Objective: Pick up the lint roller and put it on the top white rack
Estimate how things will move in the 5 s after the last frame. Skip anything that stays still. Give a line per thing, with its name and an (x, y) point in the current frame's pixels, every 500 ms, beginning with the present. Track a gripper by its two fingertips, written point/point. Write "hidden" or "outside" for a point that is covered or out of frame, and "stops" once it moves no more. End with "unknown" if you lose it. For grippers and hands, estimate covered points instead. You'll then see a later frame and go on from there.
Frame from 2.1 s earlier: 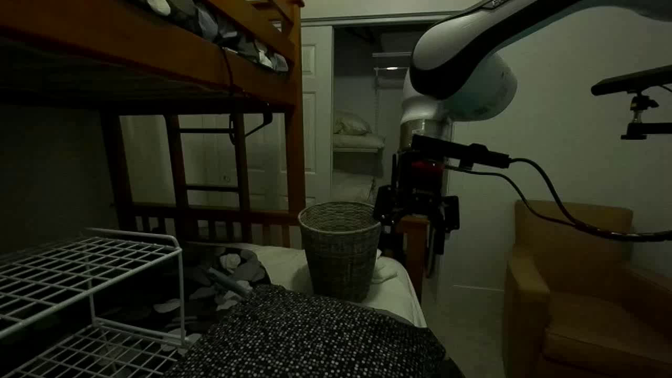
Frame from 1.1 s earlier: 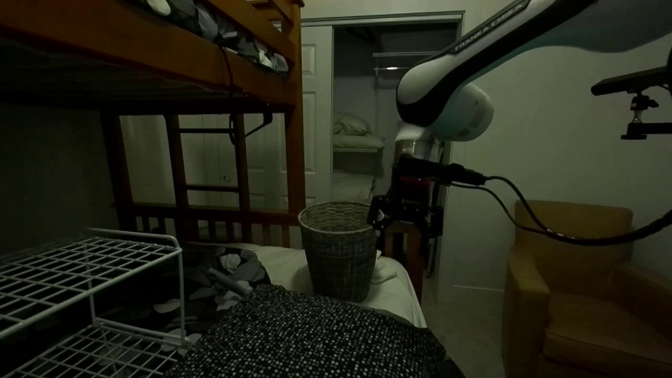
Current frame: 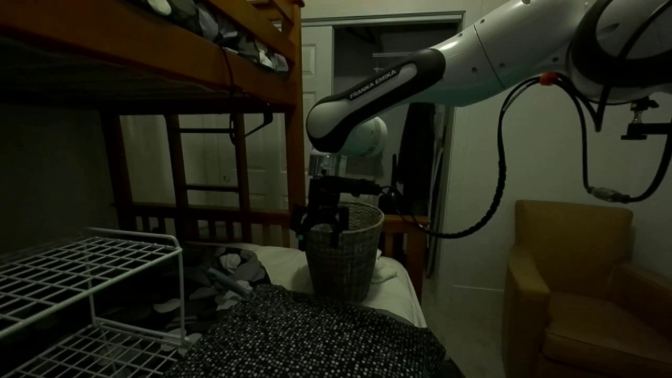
gripper: (334, 248)/(304, 251) (313, 239)/(290, 251) (283, 242)/(268, 259) (276, 245)/(262, 262) (256, 251)/(248, 269) (237, 258)/(231, 276) (235, 258)/(229, 276) (228, 265)/(217, 284) (228, 275)/(215, 293) (221, 282)/(214, 291) (218, 273)/(216, 276)

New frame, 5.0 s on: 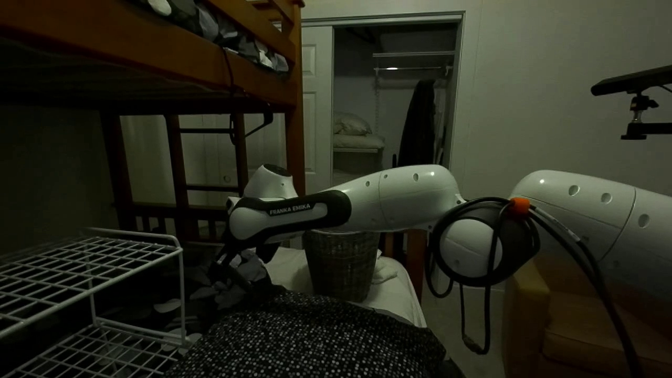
lint roller: (243, 288) (243, 288) (243, 288) (243, 288) (244, 280) (246, 268) (246, 244) (244, 221) (237, 214) (260, 210) (267, 205)
gripper: (218, 273)/(216, 276) (221, 237)/(220, 239) (231, 261)/(221, 271) (237, 268)/(220, 284) (233, 279)/(226, 287) (233, 274)/(228, 279) (232, 224)/(227, 228) (237, 203)/(232, 207) (226, 195)/(221, 200) (247, 191)/(242, 196) (248, 186)/(245, 194)

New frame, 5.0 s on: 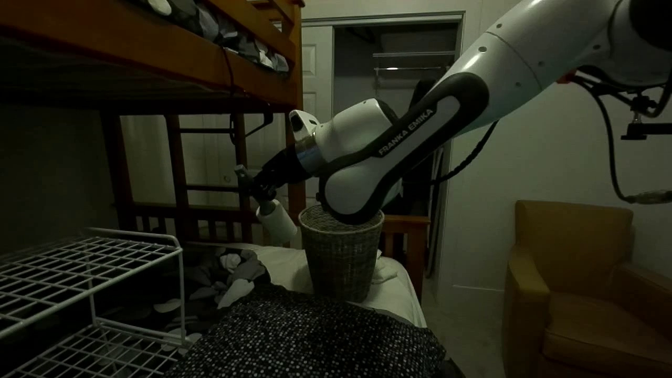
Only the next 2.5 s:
lint roller: (267, 205) (240, 196) (214, 188) (177, 191) (118, 215) (59, 239)
gripper: (248, 186)/(245, 194) (250, 167)/(250, 178) (240, 157)/(242, 170) (116, 183)/(123, 199) (37, 232)/(55, 247) outside/(6, 254)

